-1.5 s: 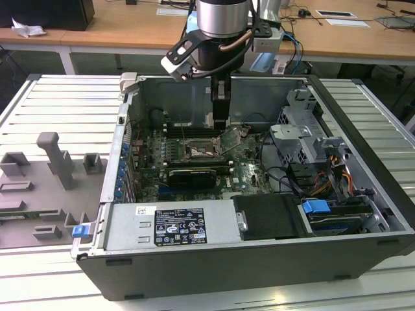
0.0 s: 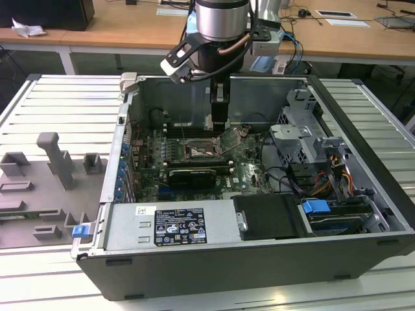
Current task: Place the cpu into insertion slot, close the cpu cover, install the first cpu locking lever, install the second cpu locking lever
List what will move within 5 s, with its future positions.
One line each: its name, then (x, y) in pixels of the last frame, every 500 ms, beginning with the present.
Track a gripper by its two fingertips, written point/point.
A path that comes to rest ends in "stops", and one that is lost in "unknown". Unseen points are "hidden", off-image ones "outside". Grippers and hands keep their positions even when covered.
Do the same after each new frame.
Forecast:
silver CPU chip: (217, 122) (216, 126) (214, 130) (213, 131) (213, 133) (213, 133) (213, 134) (213, 135) stops
gripper: (219, 133)/(219, 119) (216, 139)/(216, 125) (215, 141)/(216, 126) (215, 142)/(216, 127) (215, 143)/(216, 128) (215, 144)/(216, 129) (215, 145)/(215, 130) (215, 146)/(215, 131) stops

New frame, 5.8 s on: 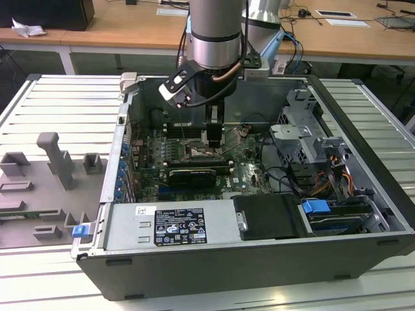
silver CPU chip: (213, 139) (213, 139) (212, 140) (212, 141) (211, 142) (211, 142) (210, 142) (207, 142) (205, 143) stops
gripper: (214, 149)/(215, 135) (214, 150)/(215, 136) (214, 151)/(215, 137) (214, 152)/(215, 138) (213, 153)/(214, 139) (213, 152)/(213, 138) (211, 152)/(211, 138) (208, 151)/(208, 137) (207, 152)/(205, 139) (205, 154)/(203, 140) (205, 156)/(203, 143)

